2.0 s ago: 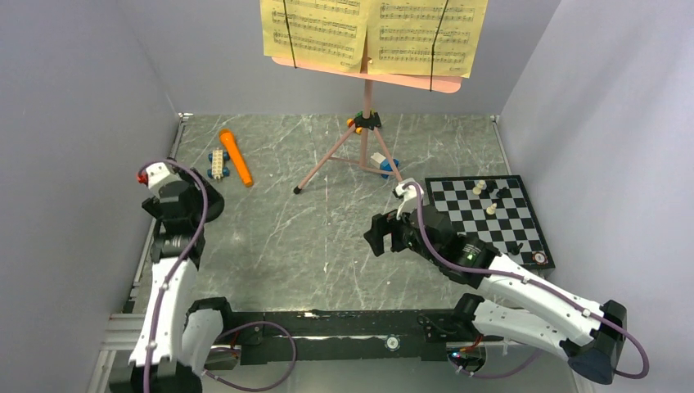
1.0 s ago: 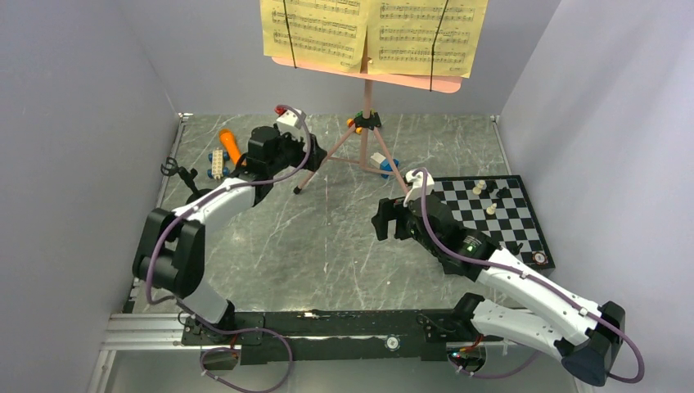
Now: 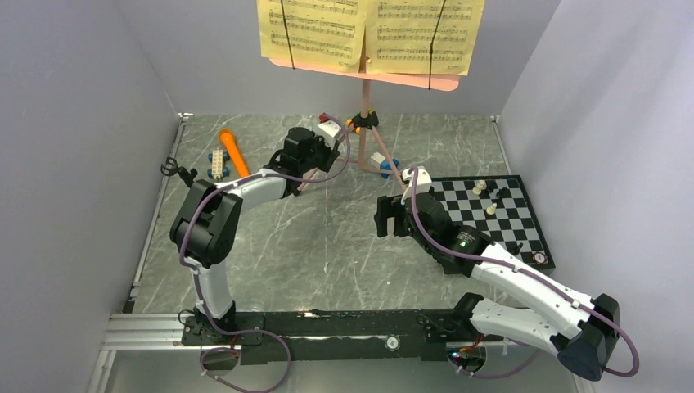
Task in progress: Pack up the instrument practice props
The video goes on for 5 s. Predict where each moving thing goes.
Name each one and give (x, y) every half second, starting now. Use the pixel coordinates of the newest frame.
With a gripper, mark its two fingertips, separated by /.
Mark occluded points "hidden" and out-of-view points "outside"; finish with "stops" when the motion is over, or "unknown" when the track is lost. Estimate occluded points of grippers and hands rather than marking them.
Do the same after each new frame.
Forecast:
pink tripod music stand: (364, 85) (346, 92) (328, 100) (318, 106) (317, 107) (318, 109) (321, 112) (322, 110) (304, 106) (315, 108) (321, 110)
yellow sheet music page: (311, 31) (287, 42) (262, 51) (247, 56) (246, 57) (245, 58) (245, 60) (248, 58) (225, 54) (243, 58) (251, 59)
yellow sheet music page: (422, 35) (402, 40) (382, 44) (370, 48) (369, 48) (369, 50) (373, 55) (375, 54) (348, 45) (366, 48) (375, 49)
robot's left gripper: (333, 149)/(338, 153) (323, 160)/(327, 163) (306, 179)/(309, 182) (299, 188)/(303, 190) (299, 188)/(303, 190) (299, 191)/(303, 193) (299, 195)/(303, 198) (301, 192)/(304, 195) (296, 187)/(300, 188) (302, 190)/(306, 192) (302, 192)/(305, 194)
robot's right gripper: (376, 215)/(407, 209) (377, 212)/(408, 206) (379, 215)/(409, 210) (373, 206)/(405, 202) (352, 188)/(379, 182) (355, 186)/(362, 183) (355, 199)/(361, 197) (359, 203)/(364, 202) (347, 225)/(360, 220) (352, 186)/(376, 180) (356, 187)/(363, 184)

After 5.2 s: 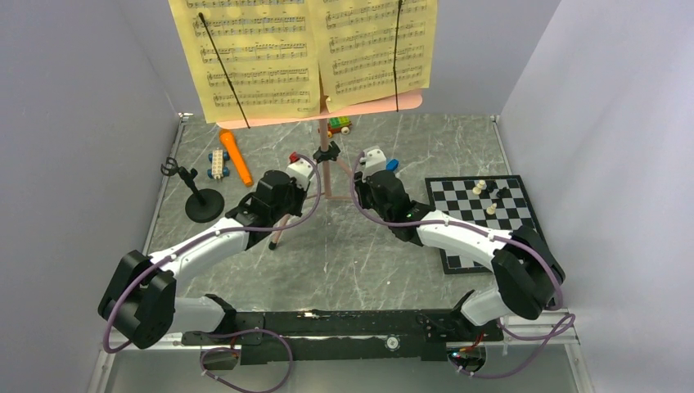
yellow sheet music page: (250, 59) (245, 61) (237, 62) (233, 63) stops
yellow sheet music page: (374, 49) (371, 53) (365, 58) stops
robot's left gripper: (301, 192)/(304, 195) (292, 202)/(304, 207) (286, 205)/(296, 209) (284, 207)/(299, 212) (273, 195)/(304, 203) (271, 206)/(297, 217) (285, 198)/(312, 213) (310, 165)/(335, 197) (352, 104)/(383, 139) (373, 76)/(399, 96) (381, 75)/(396, 84)
robot's right gripper: (355, 188)/(362, 185) (353, 193)/(360, 191) (348, 203)/(355, 201) (343, 213)/(360, 208) (379, 194)/(409, 193) (422, 150)/(453, 153) (420, 124)/(453, 119) (410, 114)/(442, 106) (416, 97)/(446, 89) (412, 96)/(439, 88) (410, 95)/(436, 87)

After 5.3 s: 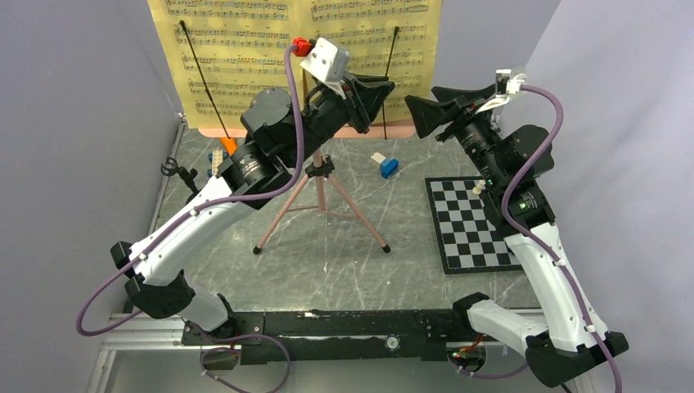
yellow sheet music page: (369, 62) (391, 63) (391, 63) (385, 64) (410, 68) (436, 71) (458, 86) (480, 101) (491, 133) (455, 178) (420, 183)
robot's left gripper: (388, 79)/(393, 82) (392, 82)/(392, 82) (392, 84)/(392, 84) (388, 87)/(388, 87) (388, 87)/(388, 87) (381, 85)/(390, 91) (387, 90)/(387, 91) (383, 95)/(384, 95) (361, 84)/(388, 103) (332, 121)/(362, 145) (313, 186)/(338, 200)
robot's right gripper: (408, 95)/(434, 87) (408, 95)/(433, 87) (418, 88)/(443, 79) (426, 80)/(436, 76) (443, 80)/(443, 80) (476, 98)/(477, 98) (508, 122)/(509, 122) (533, 132)/(534, 132) (562, 156)/(563, 156) (515, 182)/(515, 182) (439, 182)/(440, 182)

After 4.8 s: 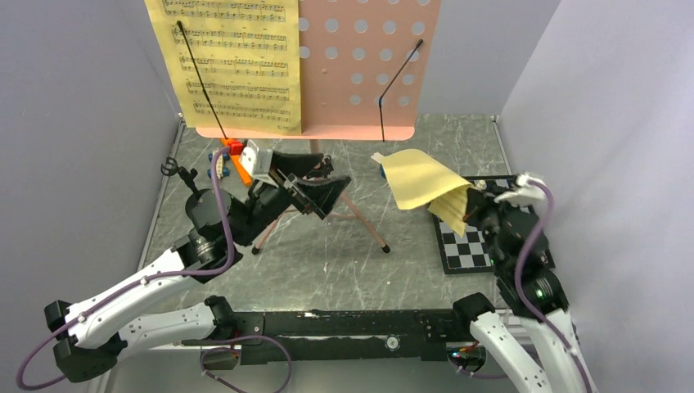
yellow sheet music page: (426, 188) (414, 178) (401, 142) (401, 135) (398, 150) (401, 160) (401, 165) (401, 164) (401, 162) (401, 154) (400, 142)
robot's left gripper: (323, 154)/(348, 175) (294, 210)/(320, 216) (284, 216)/(311, 219) (285, 219)/(312, 222) (286, 220)/(312, 223) (281, 222)/(308, 224) (276, 223)/(303, 225) (275, 228)/(302, 228) (269, 232)/(295, 229) stops
robot's right gripper: (469, 188)/(470, 188) (440, 164)/(440, 164) (435, 86)/(435, 86) (419, 140)/(419, 140) (422, 153)/(422, 153) (429, 163)/(434, 171) (426, 142)/(438, 155) (394, 171)/(411, 183) (384, 189)/(402, 203) (381, 171)/(397, 186) (375, 154)/(390, 168)

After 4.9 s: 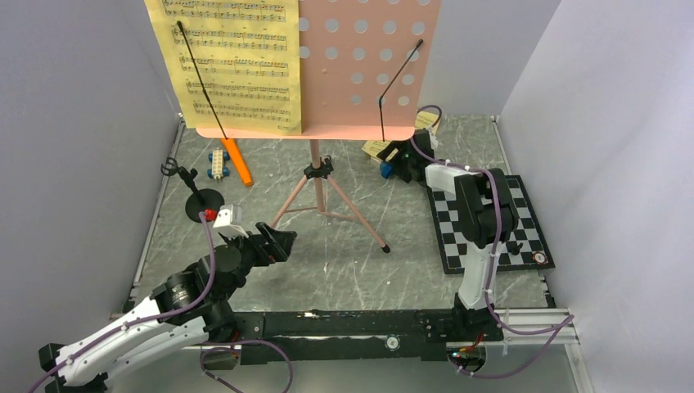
yellow sheet music page: (401, 143) (397, 138) (397, 147) (398, 147) (398, 145) (399, 142) (398, 145) (397, 152) (401, 158) stops
blue and white toy block: (385, 164) (367, 160) (363, 157) (363, 157) (359, 156) (347, 152) (342, 150) stops
robot's left gripper: (268, 235)/(294, 232) (268, 235)/(296, 233) (270, 235)/(297, 233) (272, 238)/(299, 236) (271, 239)/(298, 236) (269, 240)/(298, 238) (269, 240)/(297, 237) (268, 243)/(296, 240) (271, 244)/(297, 240) (267, 242)/(293, 238) (238, 221)/(266, 219)
robot's right gripper: (379, 156)/(394, 171) (354, 156)/(368, 168) (354, 150)/(369, 162) (356, 156)/(371, 168) (359, 156)/(375, 170) (342, 146)/(356, 159) (361, 142)/(375, 156) (392, 160)/(398, 165) (403, 172)/(412, 179) (395, 149)/(413, 162) (372, 216)/(396, 213)

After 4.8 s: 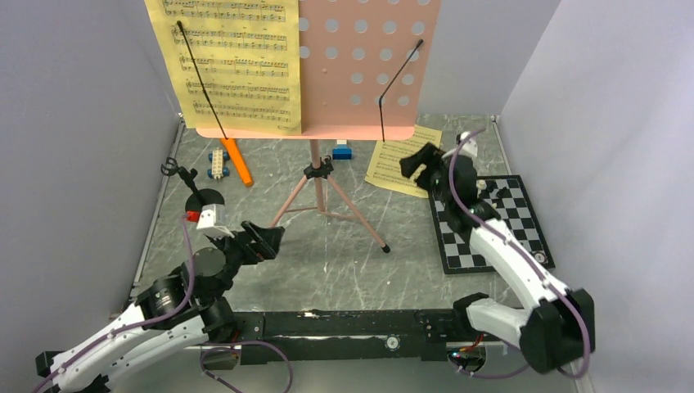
robot's left gripper: (255, 230)/(282, 227) (208, 201)/(238, 203) (128, 132)/(167, 142) (164, 95)/(213, 104) (132, 113)/(180, 113) (171, 122)/(219, 127) (162, 122)/(208, 125) (154, 103)/(197, 107) (173, 91)/(223, 94) (153, 76)/(201, 76) (194, 90)/(225, 91)
robot's right gripper: (401, 160)/(422, 171) (346, 247)/(372, 231) (291, 159)/(334, 137) (286, 105)/(329, 93) (267, 108)/(309, 96) (273, 122)/(313, 109) (283, 123)/(323, 111) (277, 137)/(317, 120) (279, 133)/(320, 115) (297, 133)/(338, 115) (287, 130)/(329, 112)

